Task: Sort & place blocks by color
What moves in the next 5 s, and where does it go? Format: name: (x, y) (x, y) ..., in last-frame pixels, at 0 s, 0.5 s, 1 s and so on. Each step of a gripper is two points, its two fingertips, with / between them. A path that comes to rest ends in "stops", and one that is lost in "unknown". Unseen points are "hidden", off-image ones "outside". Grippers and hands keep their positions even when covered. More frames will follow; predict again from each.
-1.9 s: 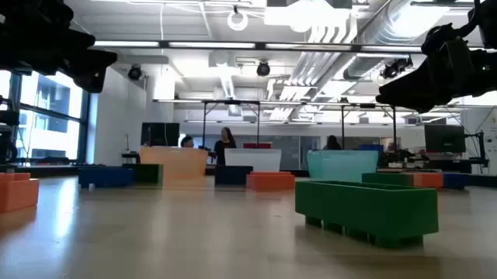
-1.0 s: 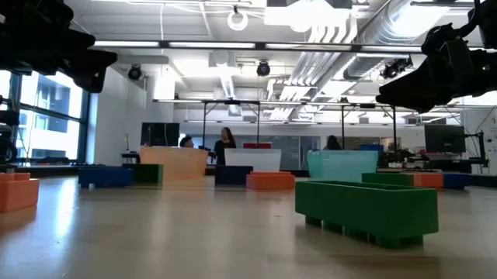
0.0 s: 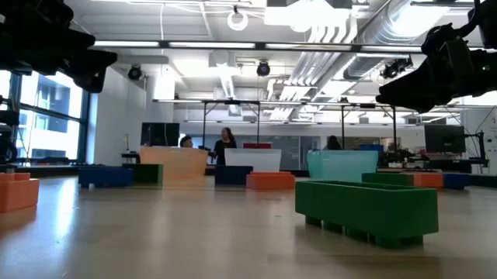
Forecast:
robot's left gripper: (116, 58)/(97, 44) (116, 58)/(97, 44) (116, 58)/(97, 44) (116, 58)/(97, 44) (116, 58)/(97, 44) (116, 58)/(97, 44) (116, 58)/(97, 44) (116, 57)/(97, 43) (118, 59)/(100, 45) (123, 63)/(108, 49) (127, 68)/(117, 55)
robot's right gripper: (378, 93)/(376, 101) (378, 93)/(376, 101) (378, 93)/(376, 101) (378, 93)/(376, 101) (378, 93)/(376, 100) (378, 93)/(376, 101) (378, 93)/(376, 101) (378, 91)/(376, 102) (377, 61)/(374, 76) (381, 51)/(383, 65) (373, 63)/(376, 79)

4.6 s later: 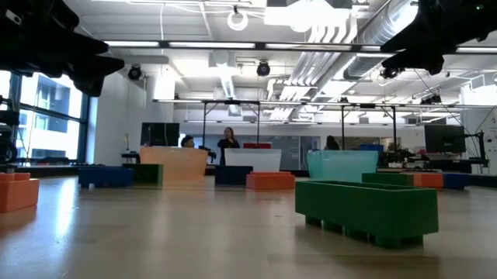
green block: (388, 181) (388, 181) (388, 181) (388, 181) (388, 181) (388, 181) (388, 181) (366, 154) (320, 98) (326, 91) (342, 136)
robot's left gripper: (124, 64)/(111, 51) (127, 67)/(117, 55) (128, 68)/(117, 55) (128, 68)/(117, 56) (129, 69)/(120, 59) (129, 70)/(121, 59) (130, 70)/(121, 59) (131, 72)/(124, 62) stops
robot's right gripper: (379, 53)/(381, 66) (375, 76)/(380, 92) (377, 119)/(388, 131) (373, 145)/(385, 155) (374, 160)/(387, 168) (375, 169)/(387, 175) (379, 189)/(389, 192) (365, 170)/(371, 173) (303, 99)/(308, 101) (320, 94)/(326, 92) (338, 141)/(345, 141)

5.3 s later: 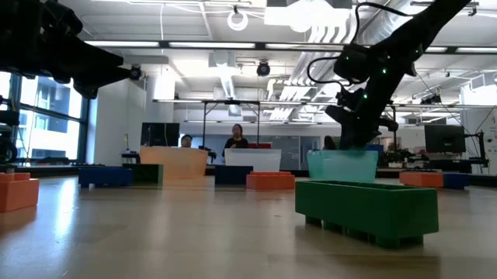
green block: (341, 153) (340, 155) (338, 166) (336, 173) stops
blue block: (106, 177) (106, 177) (106, 177) (106, 177) (106, 177) (106, 177) (106, 177) (106, 177) (106, 177) (114, 174) (132, 161)
robot's left gripper: (131, 74)/(125, 64) (131, 73)/(125, 64) (132, 65)/(127, 54) (135, 61)/(135, 54) (135, 66)/(134, 54) (124, 115)/(126, 106) (115, 145)/(120, 140) (105, 167)/(108, 167) (101, 185)/(102, 188) (105, 184)/(104, 186) (148, 144)/(149, 144)
robot's right gripper: (342, 151)/(349, 152) (342, 153)/(349, 154) (338, 152)/(351, 154) (326, 136)/(339, 139) (325, 134)/(337, 136) (325, 134)/(337, 137) (325, 134)/(337, 137) (325, 134)/(337, 137) (325, 134)/(337, 137) (320, 132)/(331, 134) (307, 125)/(315, 127)

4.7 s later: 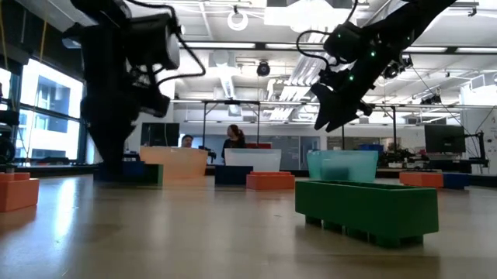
blue block: (120, 171) (140, 154) (160, 137) (179, 119) (181, 131) (182, 143) (181, 152) (181, 162) (181, 170) stops
robot's left gripper: (120, 175)/(120, 176) (164, 125)/(166, 125) (178, 115)/(182, 116) (176, 124)/(180, 125) (175, 144)/(180, 144) (178, 146)/(183, 146) (183, 140)/(192, 140) (208, 98)/(216, 97) (201, 94)/(209, 93) (211, 93)/(216, 87) (212, 95)/(216, 89)
robot's right gripper: (316, 130)/(325, 132) (298, 118)/(306, 121) (290, 108)/(297, 114) (290, 106)/(296, 112) (290, 106)/(296, 112) (291, 109)/(298, 113) (294, 111)/(300, 112) (287, 100)/(289, 102) (283, 80)/(281, 83) (292, 81)/(281, 88) (284, 140)/(272, 140)

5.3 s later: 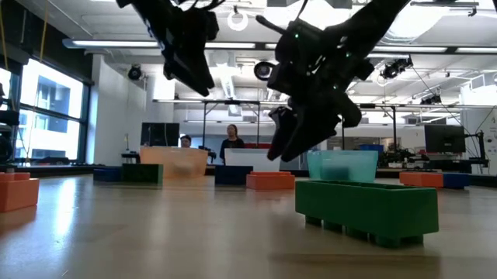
orange block: (270, 181) (270, 181) (270, 181) (274, 180) (261, 139) (252, 105) (253, 121) (255, 140) (255, 168) (255, 174) (255, 174)
robot's left gripper: (207, 95)/(212, 89) (191, 93)/(196, 87) (182, 83)/(188, 76) (181, 84)/(187, 79) (178, 91)/(185, 88) (178, 91)/(185, 89) (178, 91)/(185, 89) (178, 91)/(185, 89) (170, 99)/(178, 93) (134, 111)/(145, 100) (86, 107)/(103, 95)
robot's right gripper: (283, 160)/(271, 159) (277, 160)/(265, 159) (277, 182)/(265, 180) (281, 188)/(275, 188) (267, 140)/(265, 141) (250, 105)/(253, 105) (251, 125)/(256, 127) (253, 144)/(258, 145) (251, 143)/(260, 145) (252, 120)/(261, 124) (257, 112)/(266, 116)

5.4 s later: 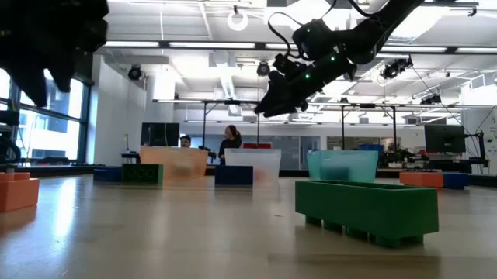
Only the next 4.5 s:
green block: hidden hidden hidden hidden hidden hidden (26, 152) (115, 110) (178, 88) (199, 78)
robot's left gripper: (45, 107)/(66, 95) outside outside outside outside outside outside/(5, 161) (113, 120)/(117, 116) (177, 106)/(179, 102) (199, 84)/(194, 75)
robot's right gripper: (255, 112)/(264, 116) (252, 109)/(261, 113) (252, 108)/(260, 112) (251, 107)/(260, 112) (251, 107)/(260, 111) (251, 107)/(260, 111) (245, 78)/(251, 90) (240, 38)/(239, 57) (234, 23)/(237, 51) (241, 21)/(234, 37)

